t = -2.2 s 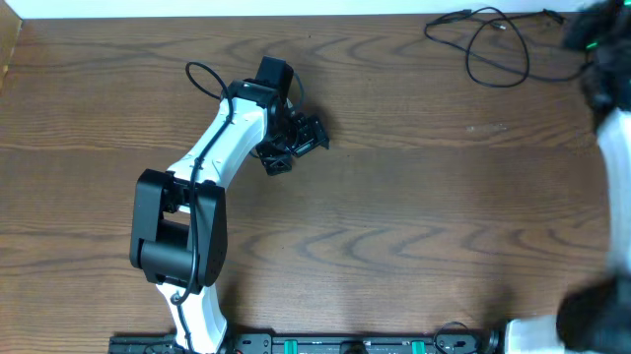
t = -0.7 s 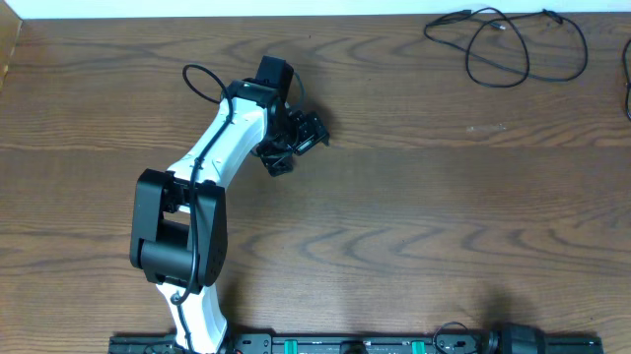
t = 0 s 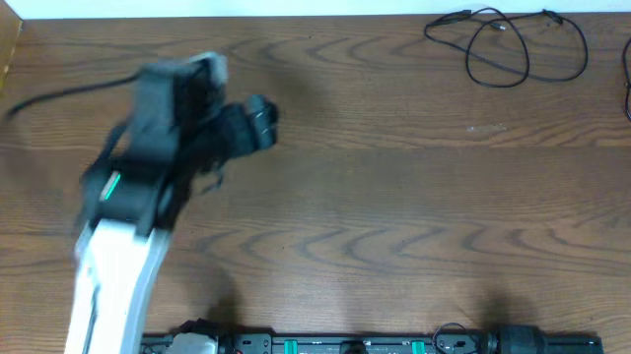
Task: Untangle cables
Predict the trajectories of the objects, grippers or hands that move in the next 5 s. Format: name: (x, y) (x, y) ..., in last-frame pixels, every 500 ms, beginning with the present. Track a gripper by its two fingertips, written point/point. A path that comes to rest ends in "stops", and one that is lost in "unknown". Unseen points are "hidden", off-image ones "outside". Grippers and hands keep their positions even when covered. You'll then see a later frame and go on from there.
robot's left gripper: (224, 121)/(274, 110) (117, 230)/(183, 248) (92, 332)/outside outside outside outside outside outside (111, 254)/(160, 235) (143, 216)/(185, 197) (161, 210)/(200, 192)

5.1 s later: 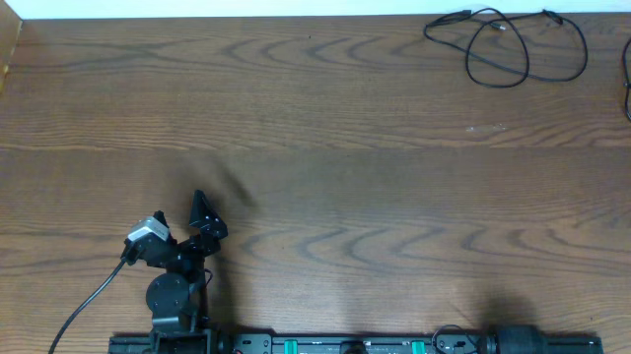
robot's right gripper: outside outside outside outside (521, 229)/(614, 218) (489, 200)/(563, 188) (477, 193)/(544, 181) (472, 191)/(537, 181) (465, 200)/(523, 190) stops

